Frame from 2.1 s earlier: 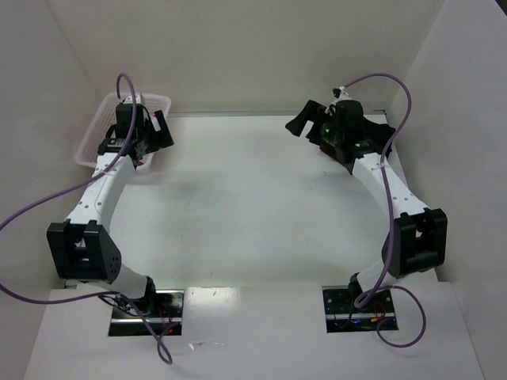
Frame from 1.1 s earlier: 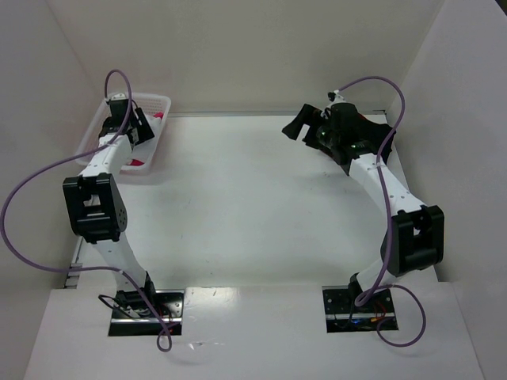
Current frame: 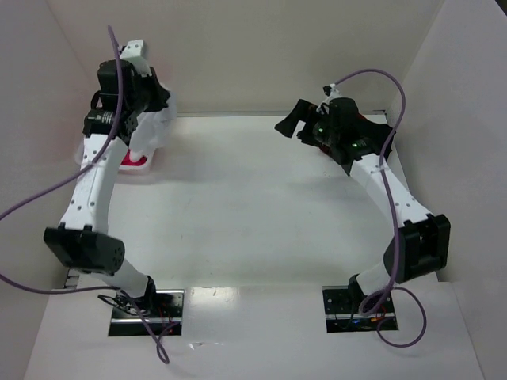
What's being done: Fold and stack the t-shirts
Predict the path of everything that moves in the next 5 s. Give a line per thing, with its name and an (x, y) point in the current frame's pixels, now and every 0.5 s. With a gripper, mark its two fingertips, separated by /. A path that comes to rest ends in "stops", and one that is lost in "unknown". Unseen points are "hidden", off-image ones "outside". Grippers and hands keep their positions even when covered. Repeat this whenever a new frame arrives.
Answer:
white t-shirt: (147, 125) (242, 184) (219, 236) (219, 236) (219, 236) (243, 213) (287, 171) (290, 179) (235, 160) (252, 203) (252, 203)
robot's left gripper: (168, 93)/(168, 93) (200, 135)/(200, 135) (196, 166)/(221, 167) (154, 167)/(178, 156) (140, 166)/(162, 151) (146, 169)/(167, 155) (159, 177)/(180, 167) (167, 180)/(187, 172) (167, 179)/(187, 171) (164, 171)/(184, 165) (146, 172)/(167, 160)
robot's right gripper: (277, 126)/(297, 133) (302, 136)/(322, 141) (291, 160)/(312, 165) (238, 216)/(262, 212) (227, 214)/(244, 209) (234, 201)/(234, 201) (296, 132)/(296, 132) (271, 157)/(271, 157) (280, 118)/(280, 118) (275, 167)/(299, 173) (218, 207)/(241, 199)

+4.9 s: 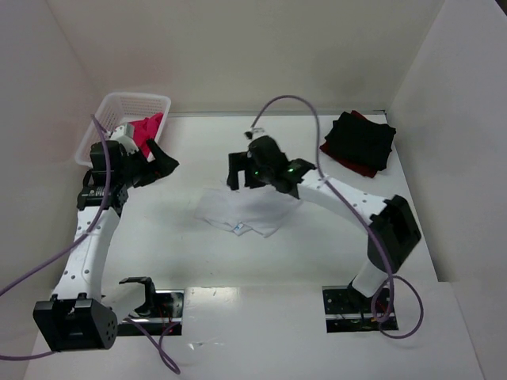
white t-shirt: (252, 203) (252, 203) (252, 203) (252, 203) (251, 200) (245, 184) (258, 182) (253, 177) (258, 149) (271, 139) (280, 155)
robot's left gripper: (155, 171)/(176, 162) (141, 175)/(161, 160) (138, 176)/(158, 160) (138, 176)/(158, 160) (137, 177)/(157, 160) (146, 173)/(166, 160) (175, 179)/(195, 174) (177, 172)/(197, 168) (185, 173)/(204, 170) (224, 162)/(240, 172) (237, 179)/(250, 188)
robot's right gripper: (229, 182)/(254, 178) (207, 217)/(228, 208) (196, 218)/(214, 208) (195, 221)/(207, 213) (201, 213)/(201, 213) (215, 147)/(215, 147) (296, 142)/(296, 142) (267, 127)/(267, 127) (263, 64)/(263, 64) (279, 61)/(279, 61) (291, 84)/(291, 84)

